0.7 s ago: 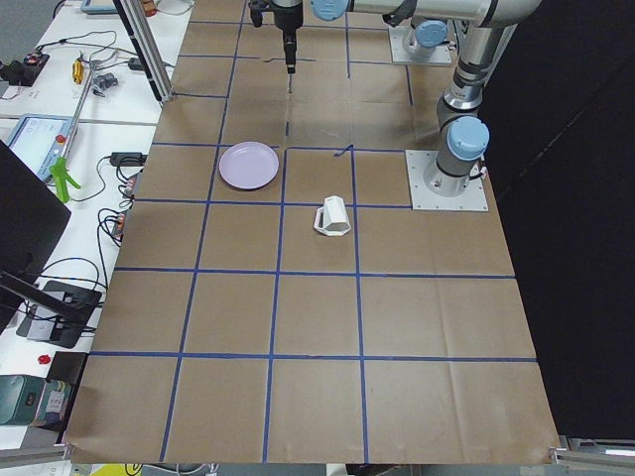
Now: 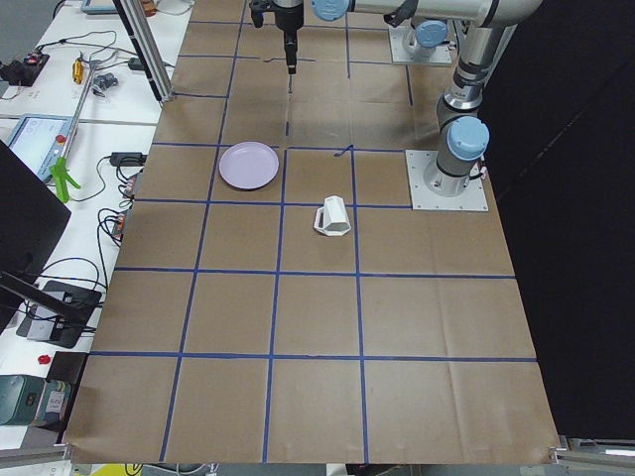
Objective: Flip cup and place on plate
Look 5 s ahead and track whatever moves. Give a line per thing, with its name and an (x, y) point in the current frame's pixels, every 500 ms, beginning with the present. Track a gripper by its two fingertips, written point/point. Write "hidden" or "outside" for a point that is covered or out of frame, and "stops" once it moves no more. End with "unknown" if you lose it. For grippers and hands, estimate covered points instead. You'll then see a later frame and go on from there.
black robot gripper: (292, 74)/(292, 71) (298, 90)/(298, 86) (311, 124)/(311, 120) (327, 170)/(327, 165) (339, 207)/(339, 202) (343, 224)/(341, 221) (344, 220)/(342, 222) (344, 215)/(342, 221) (344, 210)/(342, 220) (343, 209)/(341, 218) (341, 208)/(340, 215)

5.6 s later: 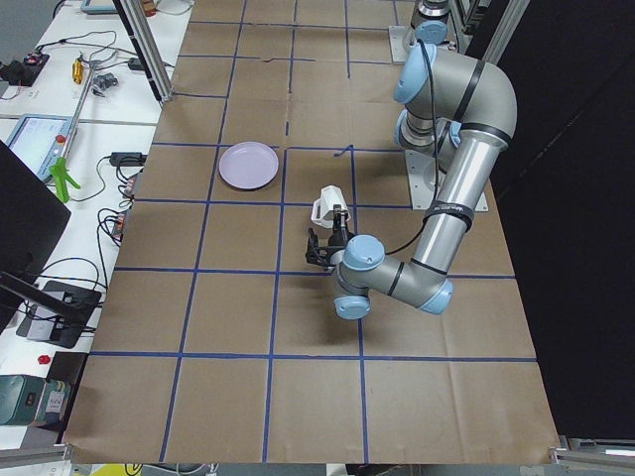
white faceted cup: (330, 206) (319, 174) (307, 141) (274, 125) (249, 119) (249, 136) (248, 152) (248, 160) stops
black robot gripper: (338, 207)/(338, 211) (325, 176)/(325, 177) (312, 146)/(312, 143) (279, 119)/(279, 116) (254, 104)/(254, 101) (252, 123)/(252, 120) (250, 141)/(250, 138) (252, 138)/(251, 133) (258, 118)/(254, 110) (269, 102)/(266, 95) (281, 85)/(279, 80)

